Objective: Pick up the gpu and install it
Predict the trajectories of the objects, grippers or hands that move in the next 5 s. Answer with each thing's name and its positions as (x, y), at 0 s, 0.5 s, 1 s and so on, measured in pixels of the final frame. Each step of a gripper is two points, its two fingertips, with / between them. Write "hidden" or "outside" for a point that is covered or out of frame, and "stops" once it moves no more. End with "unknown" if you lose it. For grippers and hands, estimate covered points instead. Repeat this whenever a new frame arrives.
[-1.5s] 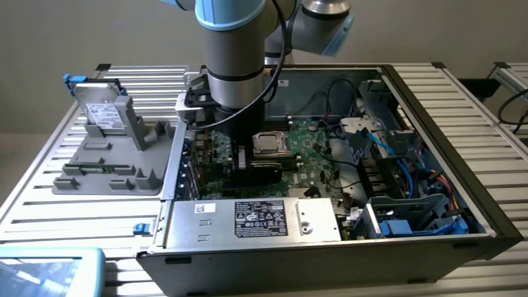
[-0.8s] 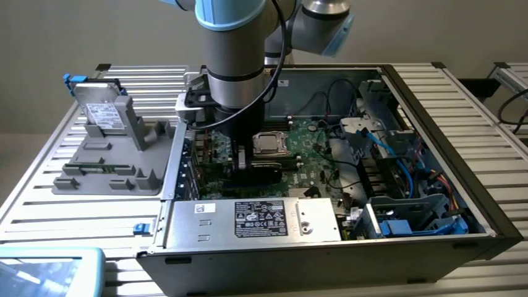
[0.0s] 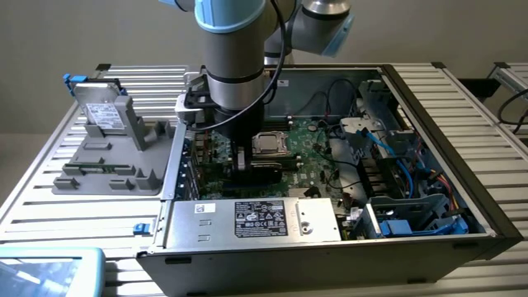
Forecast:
gripper: (244, 171)/(244, 179) (244, 167)/(245, 181) (244, 161)/(245, 174) (244, 153)/(244, 166) (243, 145)/(244, 158) (243, 144)/(244, 158) (243, 144)/(244, 158) (243, 144)/(244, 158) (243, 149)/(244, 154) (243, 151)/(243, 152) (240, 154)/(240, 155)

